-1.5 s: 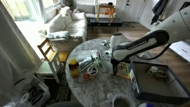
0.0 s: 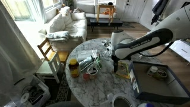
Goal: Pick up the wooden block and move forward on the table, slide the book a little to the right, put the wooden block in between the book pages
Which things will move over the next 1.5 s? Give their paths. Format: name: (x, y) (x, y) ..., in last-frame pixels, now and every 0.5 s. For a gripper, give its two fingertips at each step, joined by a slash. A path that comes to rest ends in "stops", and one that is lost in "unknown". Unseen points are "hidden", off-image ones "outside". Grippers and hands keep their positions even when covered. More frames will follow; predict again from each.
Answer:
gripper: (115, 65)/(115, 72) (115, 56)/(114, 63) (119, 51)/(114, 57) (128, 52)/(119, 56)

